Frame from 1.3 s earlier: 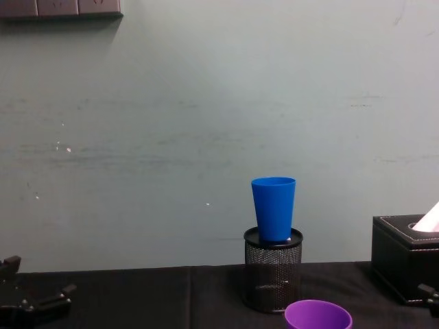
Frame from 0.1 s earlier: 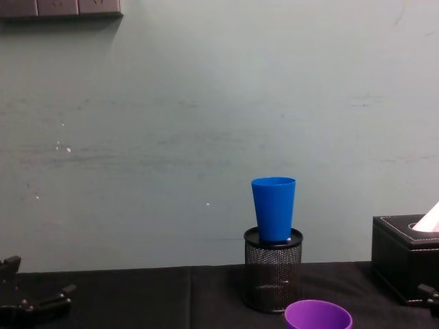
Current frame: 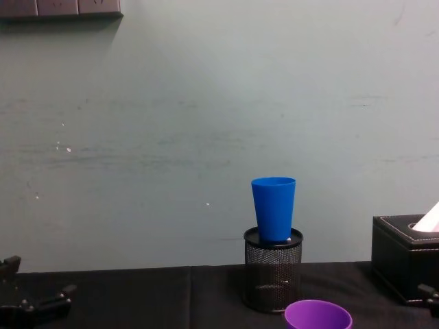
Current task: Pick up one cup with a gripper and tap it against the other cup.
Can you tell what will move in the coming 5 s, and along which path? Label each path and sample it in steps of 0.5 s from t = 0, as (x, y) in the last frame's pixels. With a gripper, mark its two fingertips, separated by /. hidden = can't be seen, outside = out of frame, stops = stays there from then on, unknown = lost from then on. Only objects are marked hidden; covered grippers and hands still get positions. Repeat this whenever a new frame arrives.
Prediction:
purple plastic cup: (318, 328) (318, 328) (318, 328) (318, 328) (318, 328) (318, 328) (318, 328) (318, 328) (318, 328) (318, 321) (322, 284)
robot's right gripper: (423, 292)/outside (423, 292)/outside (423, 292)/outside (426, 283)/outside (410, 326)/outside outside outside/(352, 328) outside/(330, 313) outside/(329, 313) outside/(324, 315) (301, 270)/(330, 250)

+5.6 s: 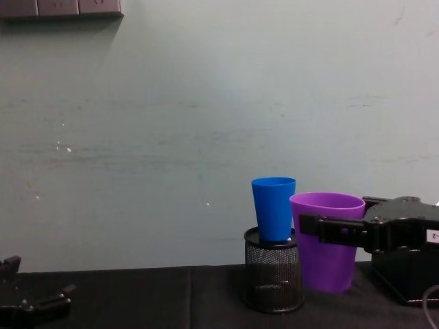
purple plastic cup: (327, 241) (327, 241) (327, 242) (327, 242) (327, 242) (327, 242) (327, 242) (327, 242) (326, 242) (304, 236) (281, 230)
robot's right gripper: (301, 222)/(330, 206) (302, 222)/(331, 207) (302, 223)/(331, 207) (302, 223)/(331, 207) (302, 223)/(331, 207) (302, 223)/(331, 207) (302, 223)/(331, 207) (302, 223)/(331, 207) (302, 223)/(331, 207) (278, 219)/(306, 207) (258, 215)/(286, 203)

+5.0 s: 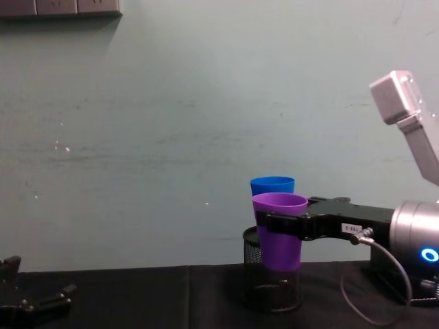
purple plastic cup: (281, 230) (279, 221) (280, 215) stops
robot's right gripper: (258, 215)/(286, 203) (257, 205)/(285, 196) (259, 198)/(286, 191) stops

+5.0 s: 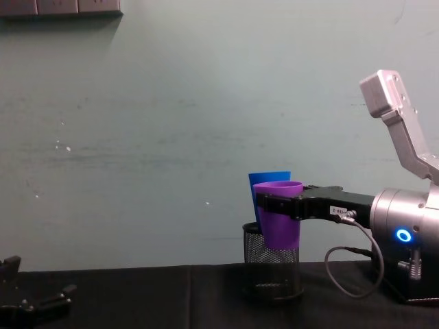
purple plastic cup: (279, 214) (279, 214) (279, 210) (283, 247) (300, 281) (307, 313) (308, 319) (308, 321) (308, 323) stops
robot's right gripper: (258, 197)/(285, 190) (258, 197)/(285, 190) (258, 193)/(285, 186) (260, 228)/(288, 217) (275, 266)/(304, 250) (283, 309)/(313, 289) (284, 315)/(315, 296) (284, 319)/(314, 300) (283, 323)/(314, 304) (278, 328)/(320, 301) (278, 327)/(320, 300)

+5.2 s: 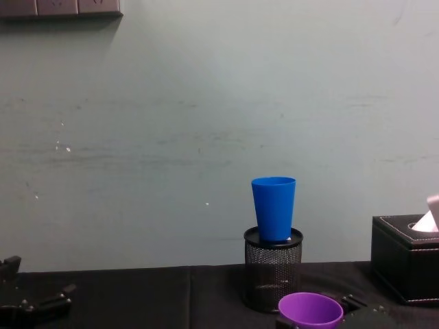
robot's right gripper: (278, 327)/(320, 300) (277, 286)/(320, 261) (330, 234)/(384, 223) (362, 272)/(418, 259) stops

